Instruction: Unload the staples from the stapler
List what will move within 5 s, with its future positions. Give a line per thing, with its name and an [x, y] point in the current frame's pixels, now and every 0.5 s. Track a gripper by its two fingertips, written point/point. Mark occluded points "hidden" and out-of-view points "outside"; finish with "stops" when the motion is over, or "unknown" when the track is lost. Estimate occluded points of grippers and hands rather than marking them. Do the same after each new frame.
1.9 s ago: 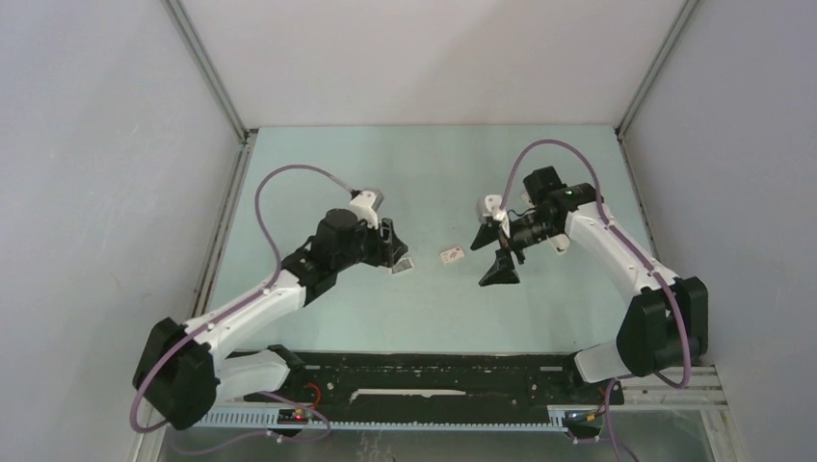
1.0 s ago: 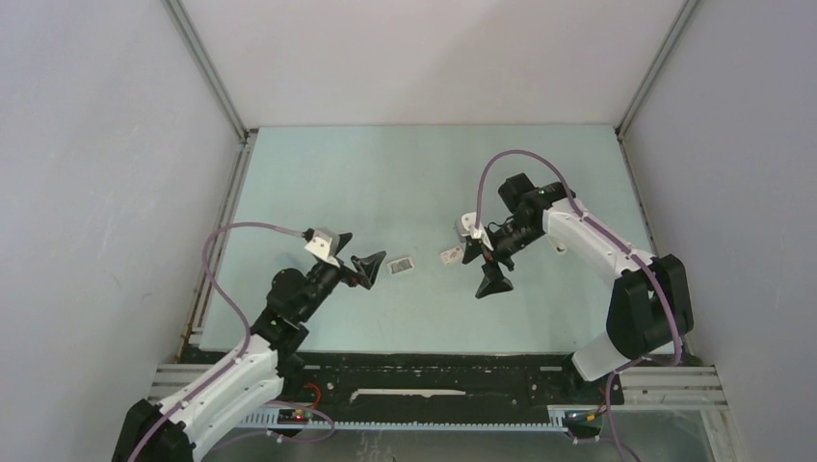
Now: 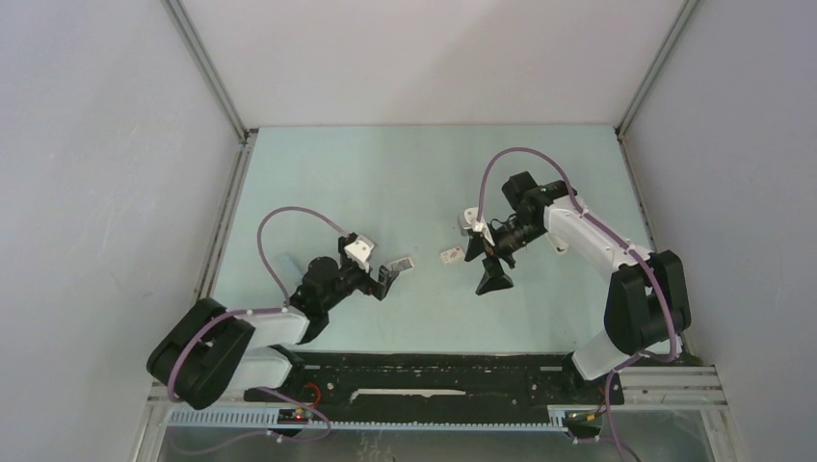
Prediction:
small open tray of staples: [401, 265] [401, 265] [401, 265] [402, 266] [403, 267] [410, 269] [417, 275] [423, 278] stops
robot's left gripper: [372, 251]/[398, 271] [380, 254]/[401, 275] [386, 255]/[403, 273] [391, 261]/[404, 275] [398, 263]/[407, 276] [403, 265]/[411, 276] [417, 275]/[423, 286] stops
robot's right gripper: [477, 291]/[467, 261] [479, 288]/[470, 258] [479, 287]/[471, 257] [480, 285]/[472, 256] [483, 282]/[476, 252] [484, 275]/[477, 245] [475, 270]/[465, 240] [462, 258]/[452, 232] [458, 261]/[449, 241] [458, 262]/[450, 246] [458, 264]/[453, 254]

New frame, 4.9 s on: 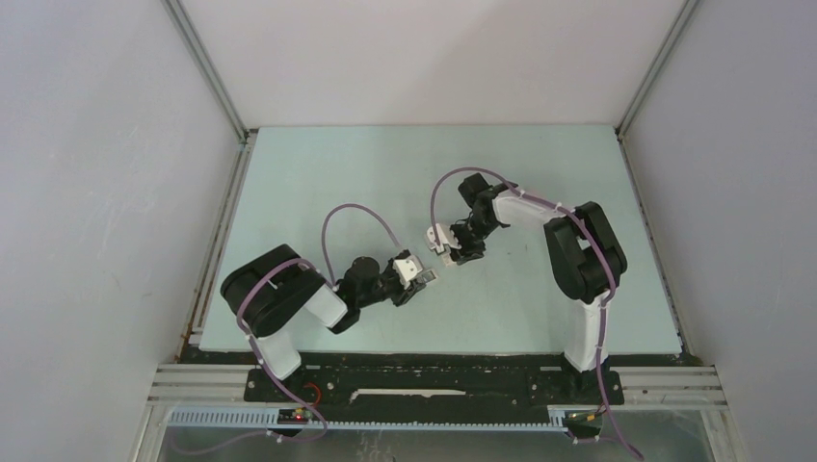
robot's left gripper: [420, 273]/[426, 284] [419, 274]/[426, 284] [418, 274]/[425, 286] [407, 268]/[422, 287] [386, 250]/[408, 267] [352, 259]/[380, 263] [368, 287]/[387, 279] [388, 291]/[401, 281] [404, 289]/[410, 284] [413, 285]/[417, 282] [414, 285]/[418, 282]
robot's right gripper: [458, 264]/[452, 253] [457, 270]/[452, 261] [453, 275]/[447, 265] [456, 276]/[448, 252] [456, 274]/[453, 248] [461, 273]/[464, 251] [455, 263]/[464, 254] [455, 263]/[466, 260] [453, 268]/[464, 266] stops

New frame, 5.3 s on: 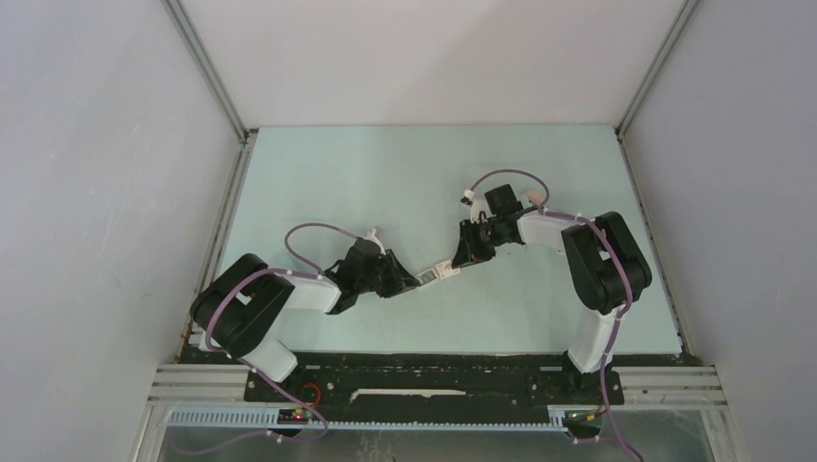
robot's left gripper: [414, 284]/[418, 282] [414, 283]/[418, 281] [413, 281]/[416, 279] [413, 278]/[416, 277] [413, 277]/[417, 274] [396, 271]/[412, 263] [395, 239]/[415, 258] [408, 256]/[415, 289] [412, 279]/[411, 307] [422, 264]/[421, 289] [424, 265]/[422, 289]
robot's right gripper: [453, 265]/[457, 265] [451, 267]/[455, 267] [451, 269]/[456, 268] [449, 276]/[454, 275] [446, 278]/[454, 276] [452, 271]/[467, 265] [468, 260]/[479, 248] [479, 273]/[477, 243] [480, 279]/[476, 249] [481, 278]/[477, 249] [485, 275]/[483, 247]

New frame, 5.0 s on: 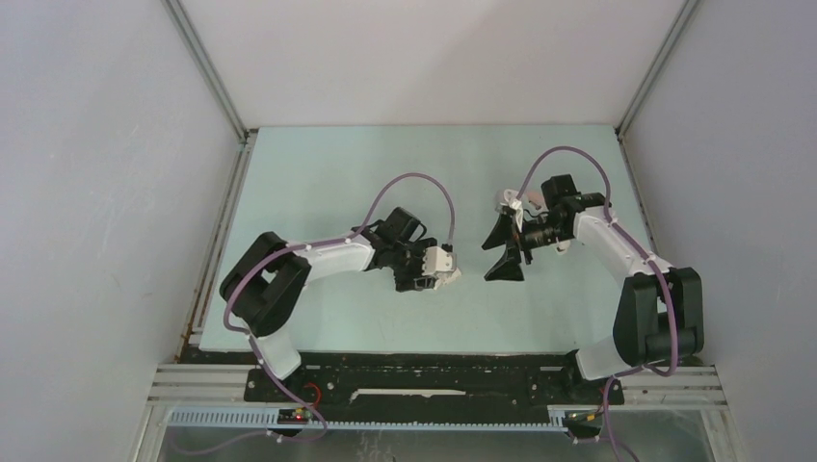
robot's right gripper: [485, 275]/[483, 247] [488, 274]/[487, 247] [494, 281]/[489, 248] [482, 288]/[470, 257] [466, 284]/[457, 254] [462, 279]/[452, 250] [459, 283]/[453, 259] [459, 280]/[455, 257] [460, 282]/[451, 258] [458, 283]/[451, 263] [456, 280]/[451, 265]

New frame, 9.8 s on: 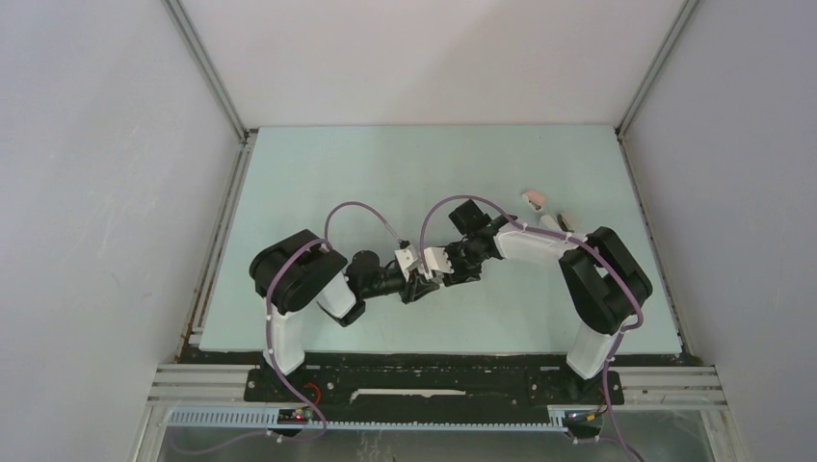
robot's right gripper: [455, 283]/[449, 267] [457, 284]/[449, 262] [467, 288]/[459, 264] [473, 283]/[467, 262] [472, 282]/[468, 270] stops

